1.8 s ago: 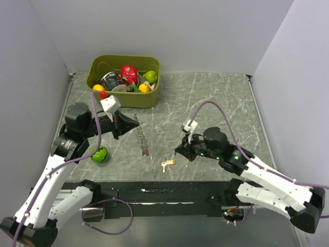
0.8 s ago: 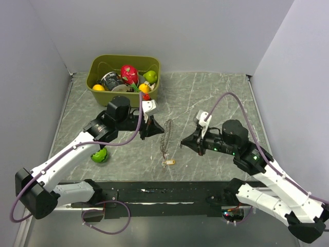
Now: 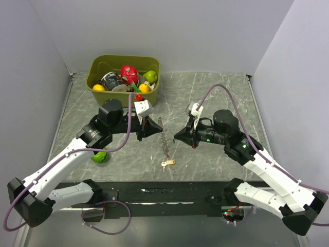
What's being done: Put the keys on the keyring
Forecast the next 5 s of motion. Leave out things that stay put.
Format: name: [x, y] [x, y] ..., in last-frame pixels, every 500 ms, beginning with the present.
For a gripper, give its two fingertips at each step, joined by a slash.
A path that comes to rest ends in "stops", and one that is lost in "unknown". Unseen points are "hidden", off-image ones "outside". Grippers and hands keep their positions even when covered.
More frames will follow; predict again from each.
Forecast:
large metal keyring: [163, 136] [164, 139] [166, 143] [166, 145] [166, 145] [165, 145] stops
robot's left gripper: [162, 130]/[162, 130] [163, 131]/[163, 131] [163, 134]/[163, 134] stops
robot's right gripper: [174, 136]/[174, 136] [171, 134]/[171, 134] [169, 134]/[169, 134] [168, 134]/[168, 134] [167, 136]/[167, 136] [167, 135]/[167, 135] stops

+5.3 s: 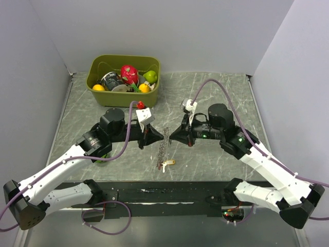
key with black tag: [170, 140] [169, 143] [168, 143] [168, 143] [167, 141] [168, 140] [169, 141] [167, 144] stops

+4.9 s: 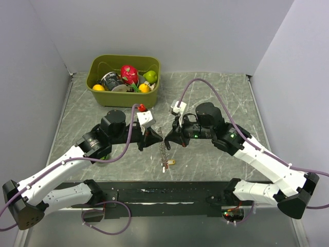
large metal keyring: [162, 147] [162, 148] [161, 148] [164, 149] [166, 151] [166, 151] [168, 147] [169, 151] stops
key with black tag: [167, 144] [166, 144] [165, 144] [167, 146] [168, 147] [168, 148] [172, 146] stops
robot's left gripper: [162, 140]/[162, 140] [161, 139]/[161, 139] [161, 140]/[161, 140] [162, 141]/[162, 141] [165, 142]/[165, 142] [165, 141]/[165, 141] [161, 129]/[163, 145] [165, 130]/[166, 144] [167, 135]/[167, 144] [168, 140]/[169, 143] [169, 143]/[169, 143]
robot's right gripper: [166, 138]/[166, 138] [166, 137]/[166, 137] [165, 140]/[165, 139] [170, 148]/[175, 130] [166, 146]/[167, 138] [166, 142]/[166, 142] [170, 138]/[170, 138] [171, 142]/[171, 142] [170, 142]/[170, 142] [170, 141]/[170, 141] [170, 143]/[171, 134]

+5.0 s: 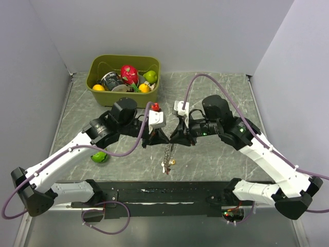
robot's left gripper: [169, 142]/[169, 142] [166, 139]/[166, 139] [167, 137]/[167, 137] [167, 137]/[167, 137] [167, 138]/[167, 138] [168, 138]/[168, 138] [168, 139]/[168, 139] [164, 125]/[166, 144] [167, 128]/[169, 140] [168, 138]/[168, 140] [167, 143]/[167, 143]
robot's right gripper: [169, 141]/[170, 137] [173, 145]/[176, 126] [172, 139]/[172, 136] [171, 139]/[171, 139] [173, 143]/[174, 133] [172, 142]/[172, 132] [167, 136]/[167, 136] [167, 136]/[167, 136] [168, 140]/[168, 140] [169, 140]/[169, 140] [170, 139]/[172, 132]

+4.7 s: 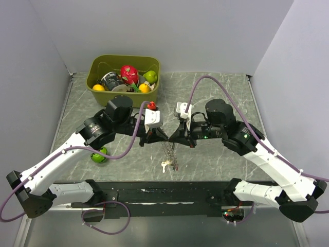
large metal keyring: [169, 149] [168, 148] [167, 148] [166, 148] [165, 147] [164, 147] [163, 152] [161, 160] [158, 163] stops
key with black tag: [173, 146] [171, 145] [170, 145] [169, 145] [169, 145] [170, 146] [167, 149] [163, 158] [160, 162] stops
robot's left gripper: [168, 140]/[168, 140] [166, 142]/[166, 142] [166, 138]/[166, 138] [166, 138]/[166, 138] [165, 137]/[165, 137] [165, 137]/[165, 137] [164, 143]/[164, 143] [161, 154]/[161, 154] [158, 158]/[158, 158] stops
robot's right gripper: [169, 140]/[169, 140] [174, 136]/[176, 129] [170, 142]/[171, 134] [170, 138]/[170, 138] [170, 139]/[170, 139] [171, 143]/[172, 135] [172, 143]/[180, 126] [169, 143]/[176, 131] [162, 147]/[168, 142] [163, 146]/[170, 144] [162, 152]/[169, 152]

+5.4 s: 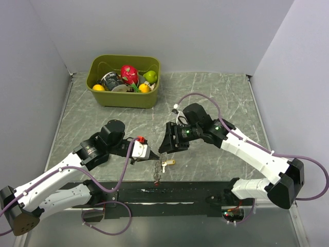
large metal keyring: [160, 165] [158, 169] [155, 162] [167, 154] [171, 147] [173, 146] [174, 145] [175, 145] [174, 145] [173, 146] [177, 146]
key with black tag: [160, 163] [160, 162] [160, 157] [166, 153] [171, 153] [175, 154] [178, 154] [181, 153] stops
robot's left gripper: [159, 159]/[159, 159] [159, 159]/[159, 159] [159, 158]/[159, 158] [159, 150]/[158, 157] [161, 133]/[164, 150] [168, 110]/[178, 124] [164, 117]/[166, 124] [167, 125]/[168, 128] [171, 129]/[172, 132] [172, 131]/[173, 133] [173, 132]/[174, 133]
robot's right gripper: [159, 151]/[167, 152] [158, 152]/[159, 152] [160, 148]/[160, 148] [165, 143]/[165, 143] [170, 137]/[170, 137] [176, 135]/[176, 135] stops

